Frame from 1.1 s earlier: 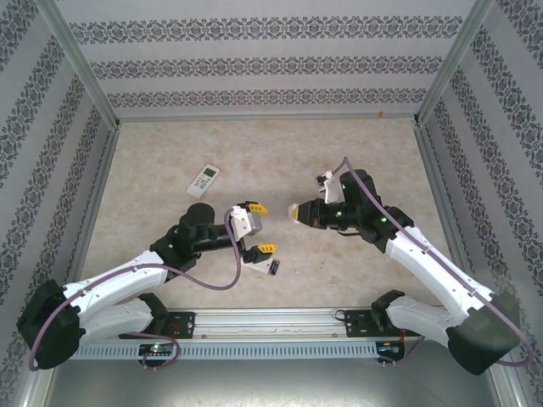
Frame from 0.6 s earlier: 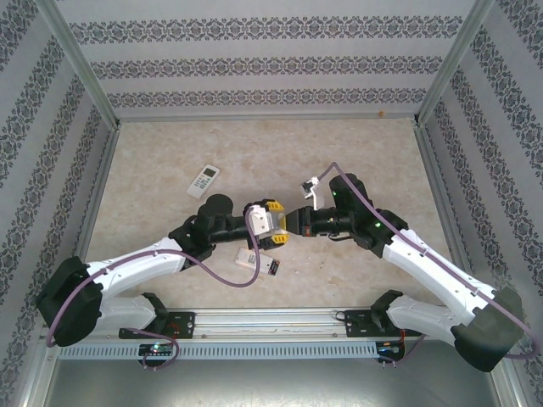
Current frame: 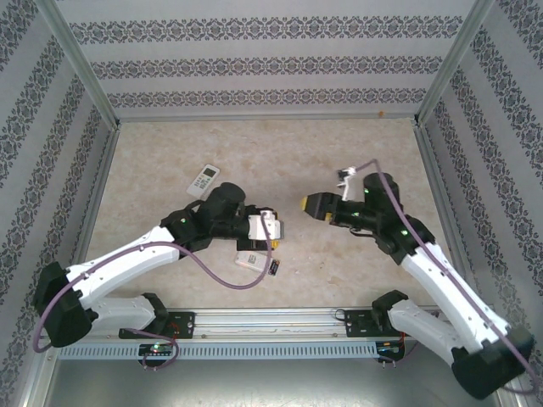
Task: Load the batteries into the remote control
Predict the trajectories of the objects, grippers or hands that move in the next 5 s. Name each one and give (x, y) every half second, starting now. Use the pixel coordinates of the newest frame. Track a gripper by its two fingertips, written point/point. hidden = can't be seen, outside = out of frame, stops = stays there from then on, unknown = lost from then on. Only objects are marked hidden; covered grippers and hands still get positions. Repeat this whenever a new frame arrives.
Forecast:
small white battery cover: (281, 230) hidden hidden hidden hidden (273, 269) (271, 269) (270, 269) hidden hidden (266, 271)
robot's left gripper: (277, 222)/(277, 240) (272, 261)/(265, 275) (279, 262)/(272, 276) (284, 246)/(275, 272) (228, 211)/(252, 226) (225, 252)/(243, 252) (229, 261)/(245, 260) (231, 262)/(244, 261) (233, 262)/(245, 261) (224, 248)/(248, 245) (203, 246)/(223, 232)
robot's right gripper: (300, 204)/(311, 208) (321, 212)/(333, 220) (323, 213)/(334, 221) (323, 217)/(335, 225) (291, 258)/(303, 262) (272, 261)/(282, 263) (271, 265)/(280, 266) (269, 265)/(276, 265) (252, 265)/(259, 265) (255, 262)/(274, 246) (252, 269)/(261, 258)

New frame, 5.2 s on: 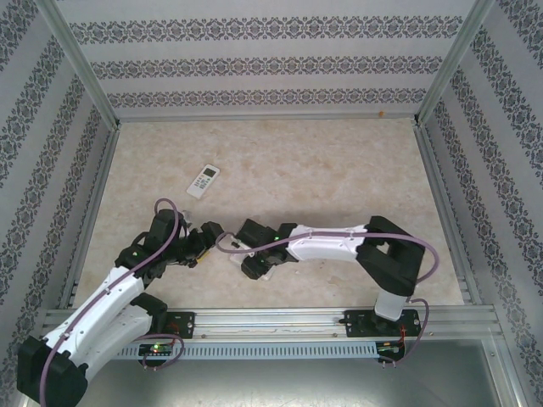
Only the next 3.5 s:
white remote with orange display: (252, 263) (229, 244) (221, 212) (229, 181) hidden (231, 187) stops
small white battery cover: (266, 271) (239, 254) (222, 243) hidden hidden hidden hidden hidden
robot's left gripper: (209, 250)/(224, 235) (226, 246)/(229, 243) (221, 188)/(226, 187) (224, 173)/(227, 175) (233, 171)/(245, 178) (208, 160)/(242, 166) (146, 206)/(181, 204) (149, 208)/(178, 205)
robot's right gripper: (250, 268)/(258, 259) (220, 257)/(231, 252) (267, 207)/(287, 206) (300, 213)/(320, 216) (317, 215)/(340, 220) (354, 194)/(381, 206) (356, 193)/(386, 197) (353, 185)/(382, 187)

